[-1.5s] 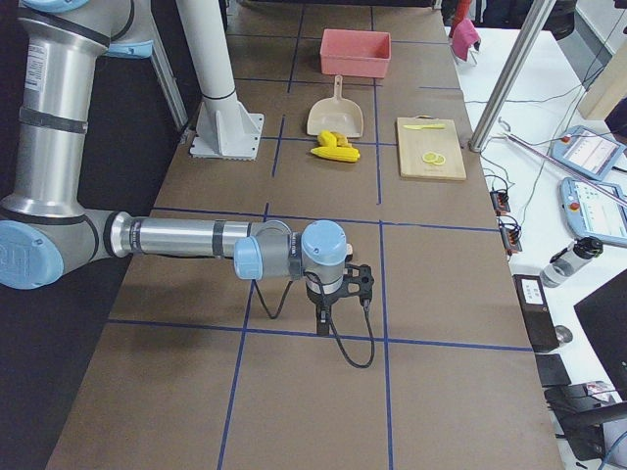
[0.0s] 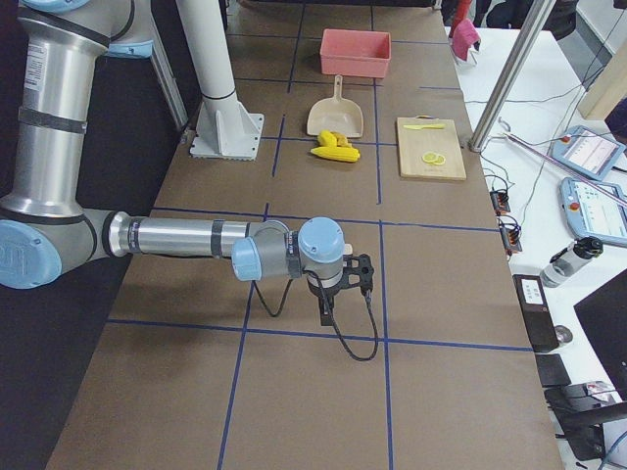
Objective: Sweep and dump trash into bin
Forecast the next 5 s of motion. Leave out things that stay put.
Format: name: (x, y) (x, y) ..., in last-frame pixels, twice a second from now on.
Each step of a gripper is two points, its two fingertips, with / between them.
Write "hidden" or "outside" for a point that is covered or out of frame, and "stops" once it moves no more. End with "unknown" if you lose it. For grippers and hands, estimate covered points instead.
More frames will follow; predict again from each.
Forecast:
beige hand brush with black bristles: (313, 256) (313, 256) (313, 256) (313, 256) (313, 256) (313, 256) (313, 256) (314, 255) (315, 254) (316, 252) (324, 227)
robot's left gripper: outside/(359, 1) (362, 4)/(355, 10) (365, 30)/(353, 34) (360, 58)/(343, 61) (351, 77)/(332, 80) stops
robot's right gripper: (326, 285)/(328, 318) (326, 281)/(327, 314) (326, 270)/(330, 302) (322, 245)/(326, 275) (310, 237)/(316, 263) (300, 229)/(305, 253) (291, 235)/(296, 258) (287, 248)/(292, 272) (288, 255)/(291, 271) (290, 251)/(292, 258) (300, 225)/(302, 232)

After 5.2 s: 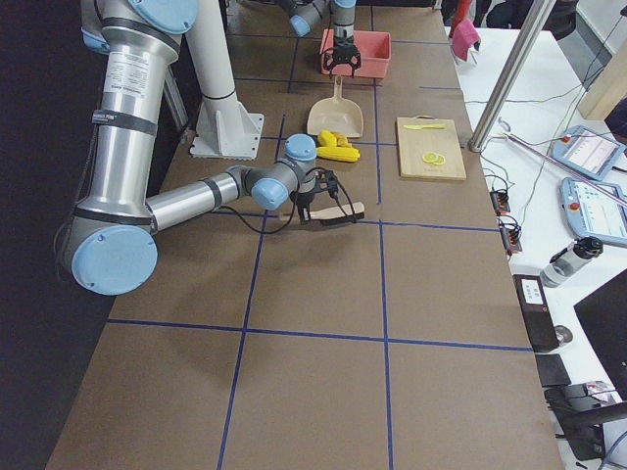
beige hand brush with black bristles: (327, 214) (328, 201) (328, 188) (327, 184) (325, 182) (323, 180) (321, 177) (319, 171) (319, 165) (321, 160) (323, 156)
robot's left gripper: (352, 80)/(332, 81) (353, 84)/(333, 84) (348, 91)/(329, 90) (346, 94)/(329, 93) (346, 95)/(338, 95) stops
robot's right gripper: (302, 219)/(304, 225) (304, 199)/(305, 206) (304, 186)/(304, 192) (302, 182)/(303, 188) (301, 179)/(302, 185) (301, 179)/(301, 185) (299, 172)/(299, 178) (296, 164)/(296, 170) (297, 160)/(296, 165) (300, 156)/(299, 161) (303, 152)/(302, 157)

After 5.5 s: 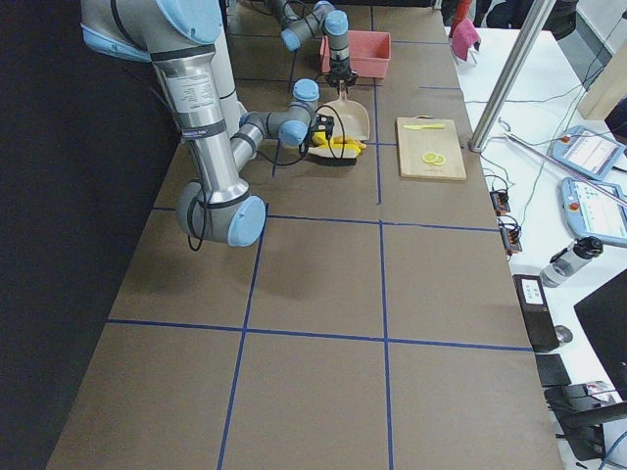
beige hand brush with black bristles: (323, 154) (323, 149) (324, 145) (325, 140) (325, 136) (327, 134) (332, 137) (338, 153) (344, 168) stops
beige dustpan: (342, 117) (338, 122) (336, 126) (336, 127) (337, 128) (338, 128) (342, 125) (356, 83) (370, 40) (368, 29) (366, 18)
yellow toy corn cob: (337, 149) (337, 144) (337, 141) (336, 141) (335, 140) (336, 138) (345, 129) (359, 87) (371, 44) (368, 34) (366, 24)
small yellow toy vegetable: (320, 138) (319, 134) (318, 131) (318, 132) (319, 133) (320, 132) (325, 125) (339, 84) (352, 42) (351, 31) (349, 21)
tan toy ginger piece: (351, 142) (348, 137) (346, 134) (347, 133) (348, 133) (349, 131) (351, 124) (358, 82) (365, 37) (365, 26) (364, 14)
robot's left gripper: (348, 95)/(341, 95) (343, 100)/(336, 100) (340, 105)/(333, 105) (340, 107)/(333, 107) (340, 108)/(333, 109) (338, 109)/(331, 110) (347, 97)/(340, 98) (353, 65)/(347, 67) (355, 28)/(349, 30) (355, 4)/(349, 6) outside
robot's right gripper: (303, 150)/(303, 155) (304, 144)/(303, 149) (302, 139)/(301, 144) (301, 134)/(300, 139) (303, 129)/(302, 134) (304, 125)/(303, 131) (312, 138)/(311, 144) (317, 154)/(316, 160) (317, 160)/(316, 166) stops

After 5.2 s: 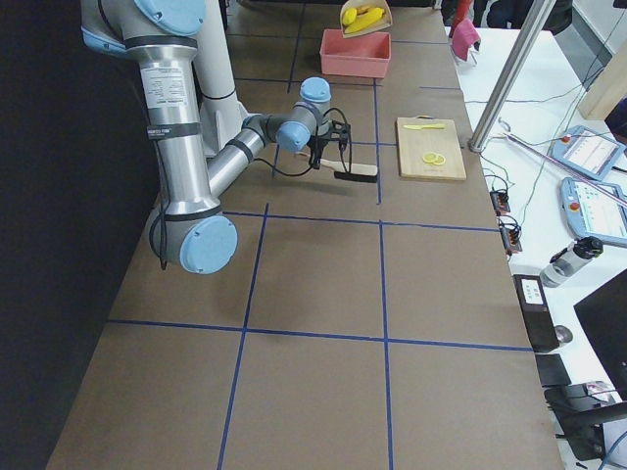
beige dustpan: (365, 14) (366, 17) (367, 19) (368, 22) (356, 54) (342, 89) (335, 104) (331, 109) stops
small yellow toy vegetable: (349, 17) (353, 28) (356, 39) (360, 51) stops
tan toy ginger piece: (363, 10) (365, 23) (367, 37) (368, 51) stops
robot's left gripper: outside outside outside outside (373, 35)/(366, 35) (350, 73)/(343, 73) (337, 86)/(330, 86) (337, 89)/(330, 89) (337, 89)/(330, 90) (341, 89)/(325, 89) (350, 79)/(331, 82)

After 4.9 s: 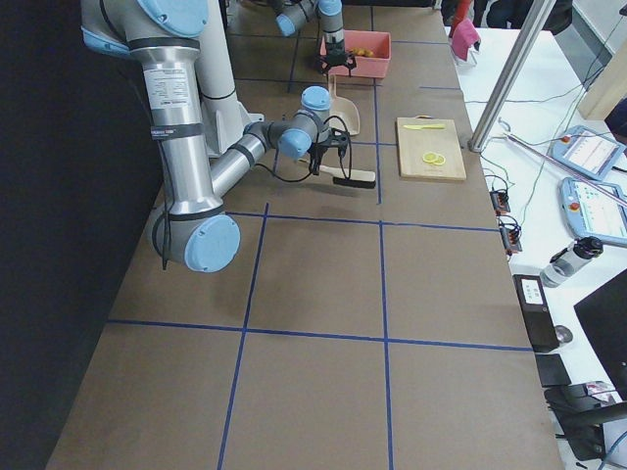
beige hand brush with black bristles: (343, 174) (337, 200) (331, 226) (326, 252) (322, 264) (318, 275) (315, 281) stops
robot's left gripper: (347, 82)/(328, 84) (364, 61)/(345, 67) (371, 36)/(354, 46) (375, 19)/(360, 30) (374, 8)/(362, 20) (370, 9)/(358, 20) (369, 9)/(358, 21) outside/(358, 9) outside/(357, 2) stops
robot's right gripper: (318, 169)/(316, 174) (311, 179)/(309, 185) (303, 203)/(302, 209) (297, 245)/(296, 252) (293, 272)/(292, 279) (289, 276)/(288, 283) (289, 272)/(287, 287) (292, 262)/(288, 290) (299, 268)/(294, 298) (314, 285)/(310, 316) (323, 290)/(318, 324)

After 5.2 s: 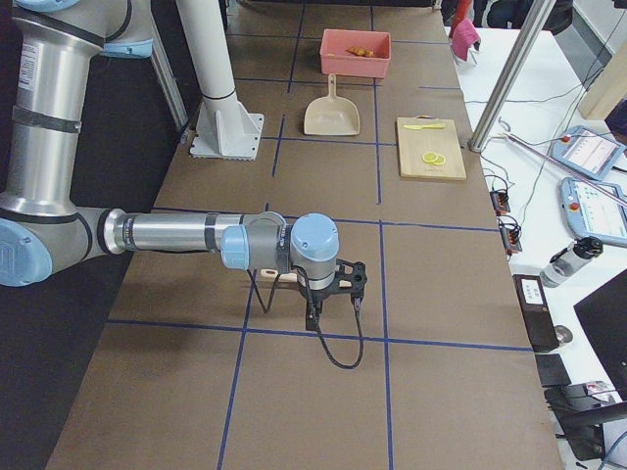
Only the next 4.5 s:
robot's right gripper: (320, 290)/(316, 324) (320, 283)/(317, 317) (334, 271)/(334, 304) (340, 265)/(341, 297) (346, 256)/(347, 288) (345, 257)/(346, 289) (343, 260)/(345, 292) (343, 262)/(344, 294) (338, 287)/(337, 321) (339, 298)/(337, 333)

